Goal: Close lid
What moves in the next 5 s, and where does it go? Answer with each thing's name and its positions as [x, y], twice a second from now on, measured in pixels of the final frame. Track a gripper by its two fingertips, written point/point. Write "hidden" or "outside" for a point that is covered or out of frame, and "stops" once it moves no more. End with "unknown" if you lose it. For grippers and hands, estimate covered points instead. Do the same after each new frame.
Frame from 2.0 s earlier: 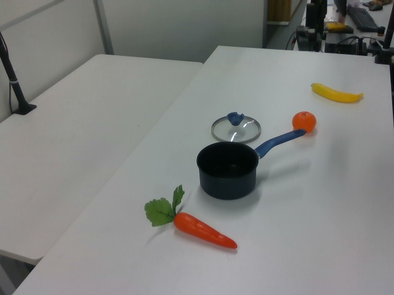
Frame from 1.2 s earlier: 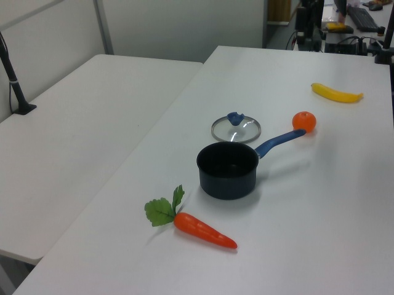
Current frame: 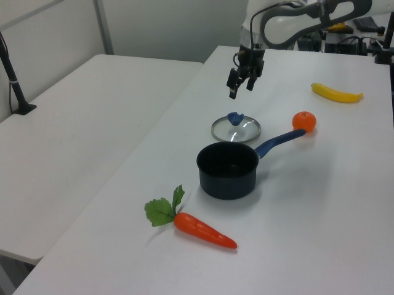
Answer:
glass lid with blue knob: [236, 128] [236, 128] [236, 128] [236, 128] [236, 128] [235, 128] [234, 128] [234, 128] [234, 127] [233, 126] [228, 114]
gripper: [249, 90]/[233, 98] [240, 100]/[225, 109] [239, 99]/[226, 109] [244, 98]/[233, 107] [248, 106]/[237, 117] [247, 111]/[236, 123] [243, 109]/[230, 120] [241, 110]/[229, 121] [239, 114]/[230, 123] [237, 114]/[229, 121] [232, 103]/[224, 109]

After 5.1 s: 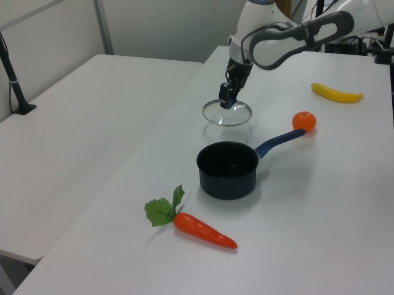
glass lid with blue knob: [227, 112] [228, 107] [225, 114] [220, 132] [221, 145] [227, 152] [231, 155] [227, 157] stops
gripper: [232, 101]/[223, 107] [233, 96]/[224, 101] [230, 102]/[220, 107] [224, 118]/[214, 125] [221, 131]/[213, 141] [229, 136]/[221, 146] [233, 139]/[226, 149] [230, 140]/[222, 150] [231, 141]/[219, 154] [240, 117]/[225, 132] [279, 60]/[268, 71]

